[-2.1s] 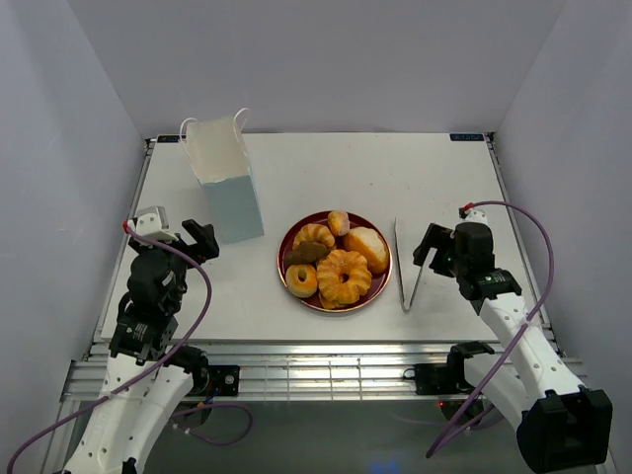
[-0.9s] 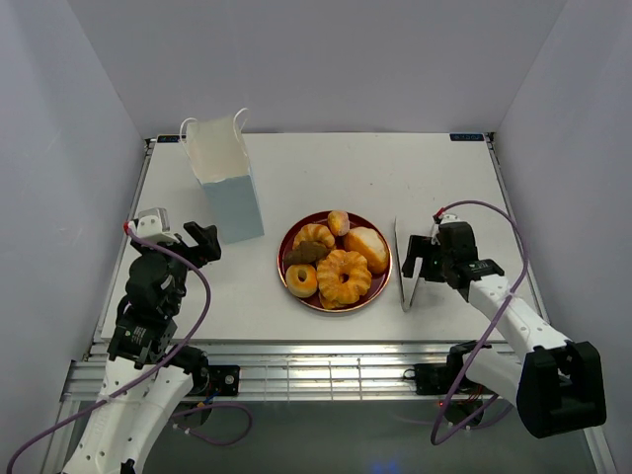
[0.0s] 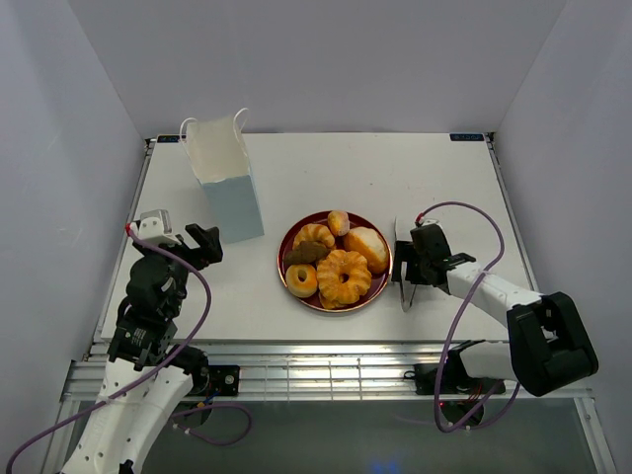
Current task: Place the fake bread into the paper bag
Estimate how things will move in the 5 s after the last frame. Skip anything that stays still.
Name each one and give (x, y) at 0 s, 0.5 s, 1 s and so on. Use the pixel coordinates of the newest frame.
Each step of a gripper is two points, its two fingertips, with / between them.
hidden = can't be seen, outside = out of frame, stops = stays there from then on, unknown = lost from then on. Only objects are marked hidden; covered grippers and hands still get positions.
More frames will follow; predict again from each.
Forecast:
metal tongs: (410, 263) (410, 263) (410, 263) (408, 262) (407, 262) (408, 267) (411, 262) (414, 252) (394, 242) (364, 234) (353, 238)
robot's right gripper: (396, 274)/(425, 277) (395, 265)/(423, 271) (395, 267)/(422, 272) (395, 268)/(420, 271) (393, 269)/(421, 273) (398, 274)/(418, 277) (404, 273)/(425, 275) (407, 261)/(428, 261) (397, 242)/(418, 240) (360, 244)/(380, 238) (348, 246)/(367, 240)

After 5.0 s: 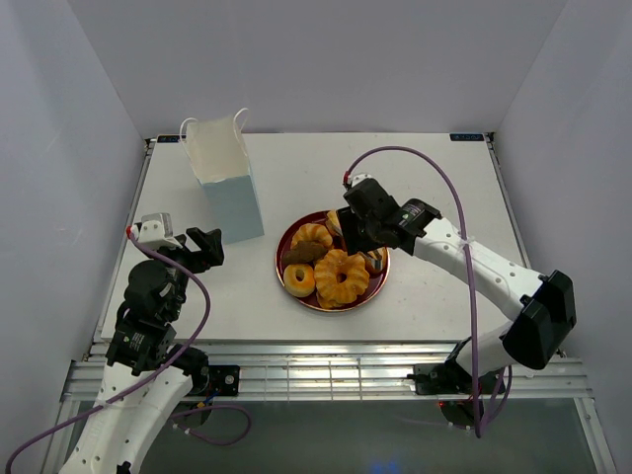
metal tongs: (354, 238) (350, 238) (350, 237) (353, 231) (351, 217) (315, 203) (280, 190) (266, 180) (258, 170) (257, 167) (284, 181)
small round bread roll: (336, 222) (336, 222) (336, 222) (336, 214) (326, 192) (278, 181) (229, 169) hidden hidden hidden hidden
light blue paper bag: (225, 180) (225, 180) (225, 180) (225, 180) (225, 180) (225, 180) (225, 180) (229, 179) (234, 178) stops
robot's left gripper: (184, 234)/(217, 229) (184, 234)/(217, 229) (183, 234)/(217, 229) (174, 236)/(207, 228) (156, 240)/(187, 227) (154, 242)/(185, 227) (154, 242)/(186, 227) (155, 242)/(186, 227) (157, 241)/(189, 227) stops
robot's right gripper: (348, 246)/(368, 240) (347, 247)/(365, 242) (347, 247)/(360, 243) (351, 239)/(363, 236) (351, 226)/(362, 222) (323, 219)/(333, 212) (281, 205)/(290, 197) (257, 184)/(266, 176) (257, 180)/(272, 170) (254, 179)/(269, 169) (284, 195)/(298, 184)

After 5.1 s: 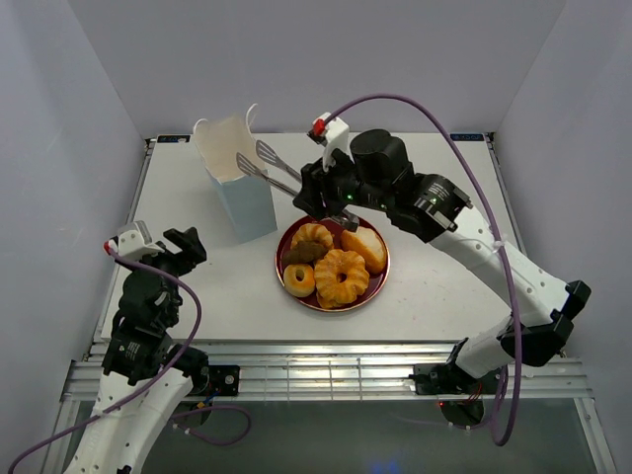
metal tongs: (291, 185) (330, 237) (341, 262) (336, 264) (331, 261) (330, 260) (332, 258) (334, 248) (321, 221) (290, 188) (271, 178)
dark brown croissant: (305, 252) (305, 252) (305, 252) (305, 252) (304, 252) (303, 251) (303, 248) (302, 239) (282, 208) (243, 176) (225, 166)
robot's right gripper: (294, 201)/(308, 189) (335, 257)/(348, 246) (342, 278)/(355, 270) (336, 277)/(348, 269) (329, 271)/(342, 263) (329, 271)/(337, 265) (332, 267)/(337, 264) (334, 257)/(339, 253) (323, 229)/(328, 226) (290, 197)/(296, 193) (269, 185)/(275, 181)

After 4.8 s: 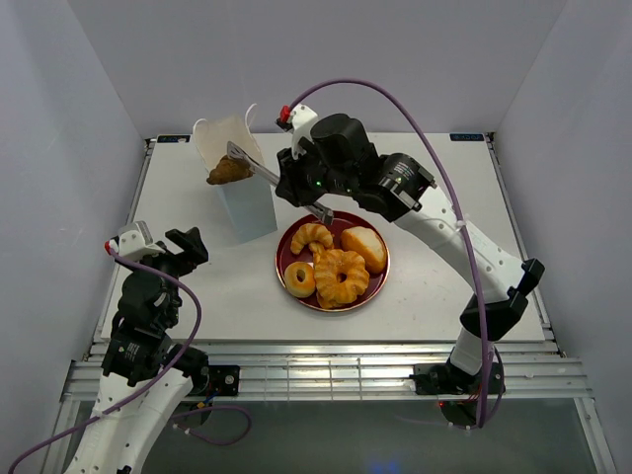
metal tongs: (276, 181) (262, 173) (267, 161) (273, 165) (292, 174) (344, 232) (369, 263) (369, 267) (358, 260) (351, 254) (352, 245)
dark brown croissant: (230, 170) (217, 161) (232, 162) (236, 171) (238, 177) stops
robot's right gripper: (277, 191)/(282, 187) (263, 181)/(268, 177) (266, 173)/(276, 168) (263, 173)/(275, 167) (293, 188)/(304, 180) (341, 243)/(353, 235) (367, 272)/(380, 265) (366, 275)/(379, 268) (355, 269)/(368, 262) (349, 262)/(361, 255) (348, 254)/(354, 250)

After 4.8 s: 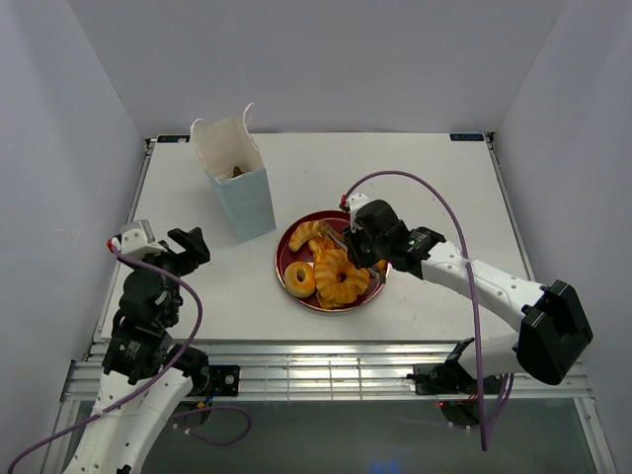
metal tongs: (351, 251) (354, 237) (354, 224) (326, 197) (294, 167) (275, 150) (275, 149) (292, 162) (333, 198) (356, 244) (343, 283)
golden croissant: (308, 233) (304, 215) (293, 198) (256, 173) (221, 146) (215, 141) (224, 150) hidden hidden hidden hidden
robot's right gripper: (349, 257)/(355, 253) (350, 242)/(355, 239) (354, 233)/(359, 230) (331, 201)/(336, 196) (291, 177)/(297, 172) (275, 163)/(282, 157) (277, 162)/(290, 153) (288, 167)/(301, 157) (334, 214)/(346, 203) (358, 257)/(370, 247) (338, 300)/(348, 285)

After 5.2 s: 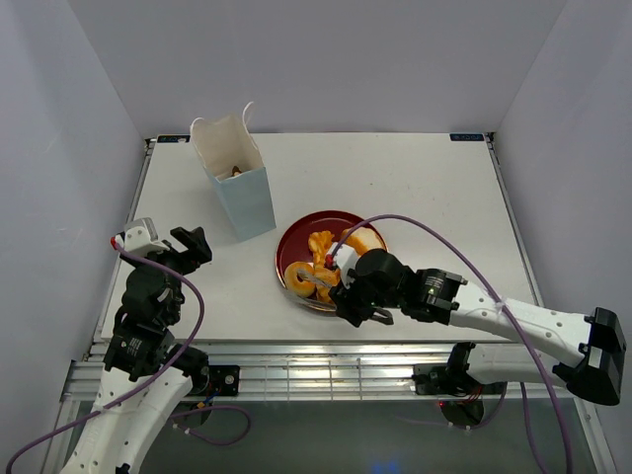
metal tongs: (336, 299) (335, 297) (332, 297) (329, 298) (331, 293) (330, 279) (310, 253) (263, 207) (261, 168) (260, 164) (287, 174)
small bagel: (299, 279) (299, 279) (300, 279) (299, 278) (298, 272) (293, 252) (265, 222) (219, 176) (225, 140) hidden hidden
robot's right gripper: (336, 311)/(347, 296) (336, 311)/(347, 295) (330, 311)/(341, 296) (331, 308)/(338, 298) (330, 299)/(336, 292) (330, 285)/(335, 279) (312, 258)/(317, 252) (266, 216)/(270, 210) (264, 179)/(269, 174) (260, 178)/(274, 165) (288, 187)/(301, 174)

